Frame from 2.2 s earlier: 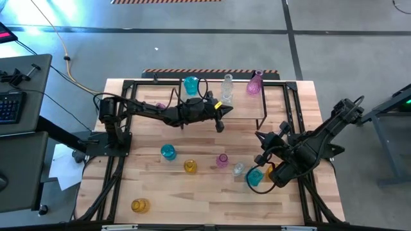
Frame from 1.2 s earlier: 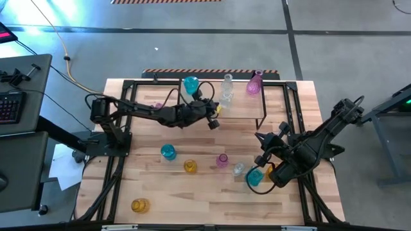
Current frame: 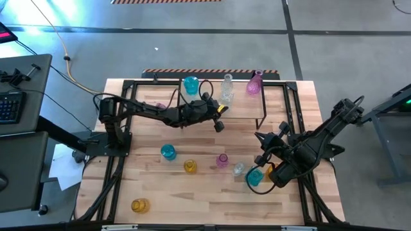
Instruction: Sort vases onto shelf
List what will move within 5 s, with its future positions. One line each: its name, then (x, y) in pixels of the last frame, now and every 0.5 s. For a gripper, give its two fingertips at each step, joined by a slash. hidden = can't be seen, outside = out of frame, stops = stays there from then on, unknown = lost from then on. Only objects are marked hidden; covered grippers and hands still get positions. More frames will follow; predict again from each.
robot's left gripper: (228, 108)/(228, 108) (229, 104)/(229, 104) (230, 103)/(230, 103) (236, 108)/(236, 108) (236, 115)/(236, 115) (200, 101)/(200, 101) (169, 107)/(169, 107) (169, 110)/(169, 110) (171, 114)/(171, 114) stops
robot's right gripper: (255, 133)/(255, 133) (255, 133)/(255, 133) (255, 133)/(255, 133) (255, 134)/(255, 134) (255, 134)/(255, 134) (251, 136)/(251, 136) (224, 131)/(224, 131) (227, 106)/(227, 106) (229, 100)/(229, 100) (231, 100)/(231, 100) (227, 105)/(227, 105)

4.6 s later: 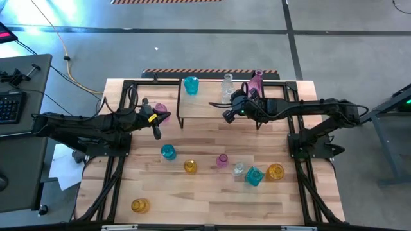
robot's left gripper: (171, 114)/(171, 114) (173, 117)/(173, 117) (176, 123)/(176, 123) (182, 128)/(182, 128) (188, 130)/(188, 130) (188, 130)/(188, 130) (188, 130)/(188, 130) (188, 130)/(188, 130) (188, 129)/(188, 129) (187, 129)/(187, 129) (185, 124)/(185, 124)
robot's right gripper: (231, 100)/(231, 100) (224, 110)/(224, 110) (222, 140)/(222, 140) (238, 148)/(238, 148) (256, 164)/(256, 164) (259, 166)/(259, 166) (255, 171)/(256, 169) (257, 175)/(261, 168) (257, 174)/(259, 170) (259, 172)/(259, 171) (257, 173)/(257, 173)

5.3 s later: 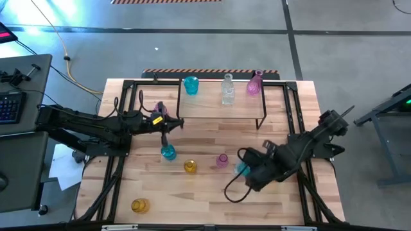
faceted teal glass vase: (246, 169) (226, 139) (207, 112) (202, 105) (200, 103) (202, 105) (205, 104) (205, 102) (204, 103) (207, 104) (208, 106)
robot's left gripper: (184, 121)/(184, 121) (181, 110)/(181, 110) (180, 108)/(180, 108) (181, 110)/(181, 110) (185, 115)/(185, 115) (191, 116)/(191, 116) (196, 117)/(196, 117) (197, 117)/(197, 117) (196, 115)/(196, 115) (193, 109)/(193, 109) (196, 108)/(196, 108)
robot's right gripper: (251, 163)/(252, 163) (233, 130)/(233, 129) (212, 109)/(212, 108) (205, 102)/(205, 101) (202, 100)/(202, 100) (206, 104)/(206, 103) (208, 101)/(208, 101) (208, 100)/(208, 99) (211, 101)/(211, 101) stops

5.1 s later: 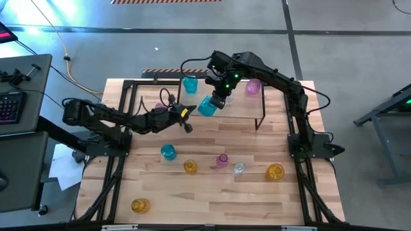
faceted teal glass vase: (208, 106) (209, 106) (209, 106) (209, 105) (207, 95) (209, 98) stops
robot's right gripper: (213, 103)/(213, 102) (213, 103)/(213, 102) (213, 102)/(213, 102) (212, 98)/(212, 97) (212, 90)/(212, 89) (214, 96)/(214, 95) stops

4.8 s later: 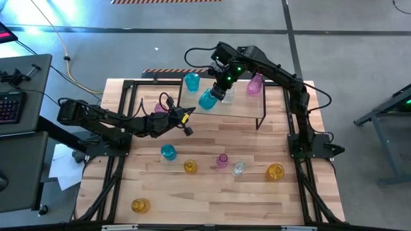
robot's left gripper: (196, 108)/(196, 108) (196, 108)/(196, 108) (198, 109)/(198, 109) (198, 96)/(198, 96) (195, 93)/(195, 93) (189, 98)/(189, 98) (194, 99)/(194, 99) (198, 100)/(198, 100) (199, 99)/(199, 99) (199, 99)/(199, 99) (196, 92)/(196, 92)
robot's right gripper: (213, 95)/(213, 94) (213, 94)/(213, 94) (213, 93)/(213, 93) (216, 95)/(216, 94) (210, 95)/(210, 95) (207, 96)/(208, 96) (208, 96)/(208, 96) (210, 98)/(211, 98) (209, 100)/(210, 99) (210, 95)/(211, 94) (207, 87)/(209, 85)

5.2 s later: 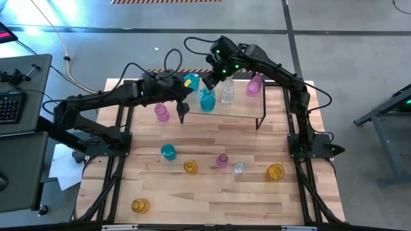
robot's left gripper: (193, 89)/(193, 89) (192, 88)/(192, 88) (189, 87)/(189, 87) (167, 87)/(167, 87) (160, 89)/(160, 89) (159, 86)/(159, 86) (157, 81)/(157, 81) stops
robot's right gripper: (205, 83)/(207, 82) (205, 84)/(207, 83) (224, 73)/(224, 73) (231, 102)/(231, 102) (222, 115)/(222, 115) (230, 113)/(230, 113) (227, 116)/(227, 116) (220, 113)/(220, 113) (217, 113)/(217, 113) (214, 110)/(214, 110) (212, 107)/(212, 107)

